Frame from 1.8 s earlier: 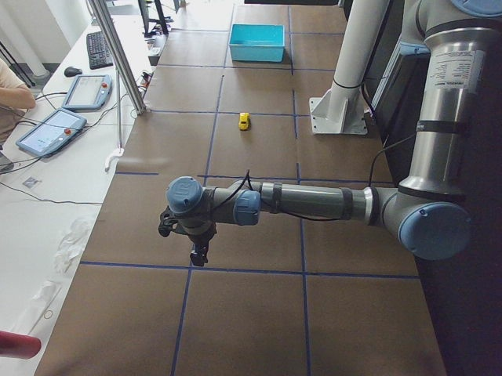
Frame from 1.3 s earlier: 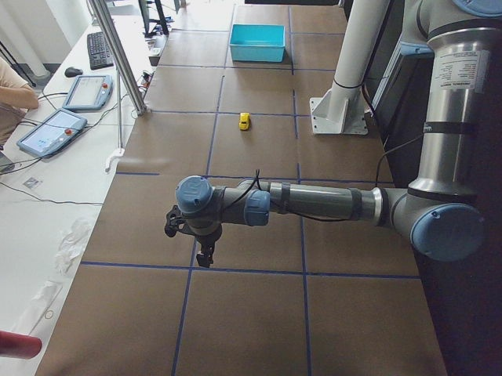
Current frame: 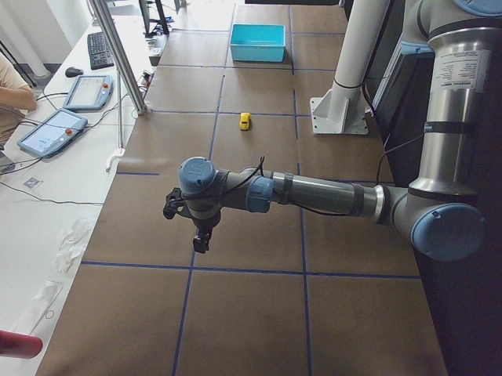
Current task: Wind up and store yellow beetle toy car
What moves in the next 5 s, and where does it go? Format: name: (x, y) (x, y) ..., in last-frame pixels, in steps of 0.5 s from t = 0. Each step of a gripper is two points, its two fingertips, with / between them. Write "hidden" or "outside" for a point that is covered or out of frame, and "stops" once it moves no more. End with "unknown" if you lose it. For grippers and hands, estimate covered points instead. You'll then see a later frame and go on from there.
robot's left gripper: (207, 249)/(216, 223) (206, 246)/(217, 221) (203, 230)/(216, 206) (202, 199)/(218, 180) (202, 164)/(221, 151) (218, 129)/(237, 122) (225, 113)/(245, 112) (234, 107)/(253, 109) (237, 108)/(254, 109) (238, 112)/(254, 112) (238, 114)/(253, 115)

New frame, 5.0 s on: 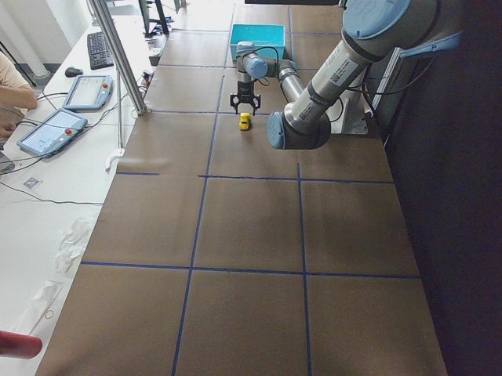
yellow beetle toy car: (244, 121) (244, 121) (244, 121) (246, 118) (248, 114) (249, 111) (251, 110) (253, 108) (255, 111) (256, 116) (256, 121)
robot's left gripper: (238, 114)/(253, 115) (239, 116)/(253, 117) (240, 117)/(253, 118) (239, 117)/(252, 118) (243, 117)/(251, 118) (246, 109)/(254, 110) (249, 103)/(257, 104) (250, 102)/(258, 102) (252, 106)/(260, 107) (253, 112)/(261, 113) (254, 118)/(262, 119)

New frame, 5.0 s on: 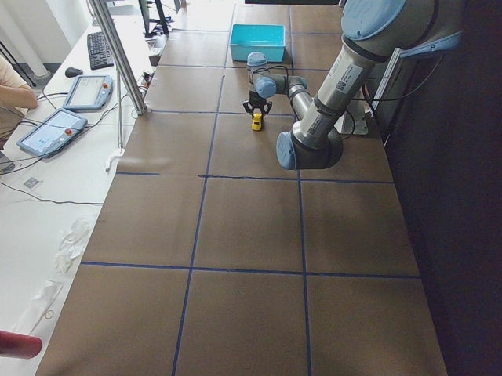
yellow beetle toy car: (256, 121) (257, 118) (259, 108) (261, 83) (263, 66) stops
robot's left gripper: (254, 118)/(262, 119) (254, 120)/(263, 120) (248, 119)/(265, 120) (246, 119)/(264, 121) (234, 122)/(252, 122) (212, 143)/(233, 140) (204, 192)/(226, 180) (203, 248)/(218, 224) (209, 262)/(214, 232) (209, 260)/(212, 231) (200, 262)/(207, 233)
robot's right gripper: (258, 3)/outside (258, 3)/outside (258, 3)/outside (258, 3)/outside (257, 3)/outside outside (239, 2)/outside (242, 6)/(238, 0) (251, 31)/(240, 25) (268, 54)/(253, 50) (271, 64)/(256, 62)

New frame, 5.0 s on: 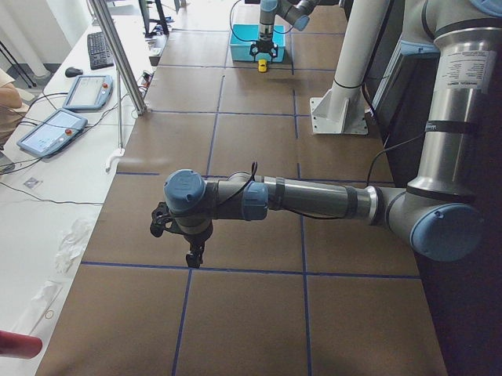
yellow beetle toy car: (263, 66) (263, 66) (263, 66) (263, 66) (263, 66) (263, 66) (263, 65) (264, 65) (258, 53) (253, 40) (250, 31)
robot's left gripper: (201, 262)/(208, 233) (207, 270)/(214, 241) stops
robot's right gripper: (271, 64)/(256, 63) (275, 64)/(260, 64) (274, 63)/(260, 63) (272, 62)/(257, 63) (269, 62)/(255, 62) (270, 64)/(255, 65) (271, 65)/(257, 66) (268, 65)/(261, 65) (266, 61)/(260, 61) (254, 45)/(247, 45) (256, 26)/(249, 26)

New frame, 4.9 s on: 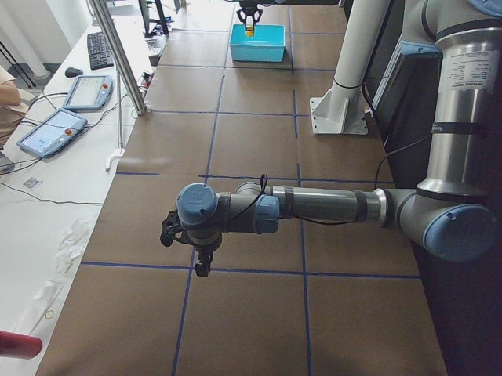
robot's right gripper: (254, 30)/(247, 30) (259, 26)/(253, 26) (260, 36)/(255, 37) (261, 44)/(255, 44) (262, 48)/(257, 49) (264, 49)/(257, 50) (267, 46)/(252, 47) (258, 26)/(244, 25) outside outside (261, 1)/outside

